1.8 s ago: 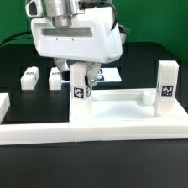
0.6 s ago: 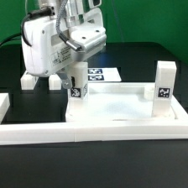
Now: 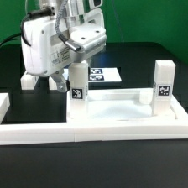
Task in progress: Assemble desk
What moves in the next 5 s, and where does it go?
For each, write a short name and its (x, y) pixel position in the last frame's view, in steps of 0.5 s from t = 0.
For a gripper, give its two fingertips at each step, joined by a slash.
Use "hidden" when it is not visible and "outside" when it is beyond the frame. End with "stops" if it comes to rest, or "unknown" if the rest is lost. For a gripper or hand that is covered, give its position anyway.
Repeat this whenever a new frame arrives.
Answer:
gripper: (83, 77)/(66, 89) (108, 51)/(94, 61) (114, 54)/(103, 65) (108, 47)/(110, 56) (109, 51)/(111, 60) (105, 69)/(107, 81) (109, 86)/(112, 97) (114, 91)/(117, 103) (115, 96)/(116, 97) stops

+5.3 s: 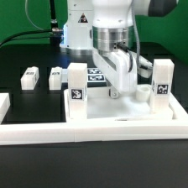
white desk tabletop: (116, 106) (103, 102) (111, 101) (128, 103) (127, 100) (117, 99) (107, 100) (110, 101) (117, 102) (120, 103) (121, 104)
white desk leg with markers: (78, 91) (91, 90) (118, 88) (157, 88) (159, 82) (157, 80) (149, 76) (148, 73) (150, 71) (150, 71) (151, 72)
white desk leg with markers: (162, 86) (148, 74) (148, 70) (146, 67) (133, 64) hidden hidden hidden (82, 71) (81, 72) (81, 73)
gripper: (114, 95)/(115, 96) (88, 90)/(90, 91) (87, 91)/(90, 92) (94, 100)/(97, 100) (90, 100)/(93, 100) (84, 106)/(87, 106) (85, 113)/(87, 112) (86, 114)/(87, 113) (116, 119)/(115, 117) (115, 118)/(115, 117) (124, 117)/(124, 116)

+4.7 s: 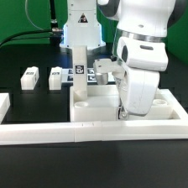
white desk tabletop: (121, 103) (121, 105) (123, 103) (123, 105) (121, 108) stops
white desk leg with markers: (150, 71) (152, 73) (153, 70) (153, 72) (151, 75) stops
white desk leg with markers: (80, 73) (81, 73) (82, 71) (82, 73) (80, 77) stops
gripper: (122, 117)/(121, 115) (125, 118)/(124, 117) (127, 114)/(126, 113) (127, 119)/(127, 118) (127, 123)/(125, 114) (126, 126)/(124, 111) (125, 126)/(122, 111) (87, 96)/(93, 83) (75, 97)/(93, 88) (28, 69)/(58, 67) (10, 55)/(48, 60)

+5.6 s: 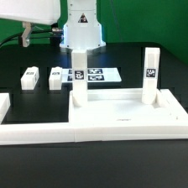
gripper: outside/(22, 46) outside/(21, 47) (1, 52)/(28, 53) (3, 53)/(27, 56) (13, 52)/(35, 56) (11, 59)/(36, 63) (13, 58)/(38, 62) (31, 65)/(52, 68) (33, 65)/(54, 68) (38, 70)/(57, 73) (43, 74)/(62, 77)

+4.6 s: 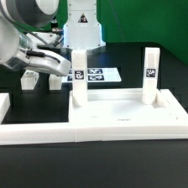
white desk tabletop: (121, 109) (121, 109) (121, 109) (121, 109) (120, 105) (117, 103) (111, 104) stops
white desk leg with markers: (151, 76) (151, 76) (151, 76) (151, 76) (155, 75) (150, 73) (138, 71) (136, 71) (135, 71) stops
white desk leg with markers: (80, 78) (80, 78) (80, 78) (80, 78) (84, 69) (80, 68) (69, 76) (69, 76) stops
white desk leg with markers: (56, 78) (56, 78) (56, 79) (56, 79) (62, 59) (73, 40) (86, 34) (96, 36) (105, 39) (120, 44) (135, 53)
gripper: (39, 71)/(58, 74) (43, 75)/(63, 79) (46, 77)/(60, 80) (49, 78)/(57, 80) (47, 72)/(56, 73) (62, 36)/(72, 37) (72, 33)/(83, 34) (89, 35)/(101, 35) (102, 24)/(115, 25) (112, 23)/(126, 23) (145, 39)/(160, 36)

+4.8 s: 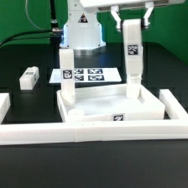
white desk tabletop: (110, 105) (110, 105) (110, 105) (110, 105) (110, 105) (110, 105) (114, 106) (118, 108) stops
white desk leg with markers: (135, 71) (135, 71) (135, 71) (135, 71) (134, 71) (132, 70) (138, 72) (146, 75) stops
white desk leg with markers: (68, 77) (68, 77) (68, 77) (68, 77) (67, 77) (67, 78) (71, 78) (76, 78) stops
white desk leg with markers: (133, 50) (138, 57) (143, 64) (148, 70) (153, 74) (157, 78) (160, 80) (165, 83) stops
gripper: (126, 30)/(141, 29) (139, 41)/(154, 40) (133, 45)/(148, 45) (141, 48)/(155, 48) (149, 50)/(163, 50) (152, 57)/(166, 57) (153, 59)/(167, 59) (160, 62)/(175, 62) (155, 61)/(179, 62) (150, 61)/(183, 62) (151, 59)/(184, 60)

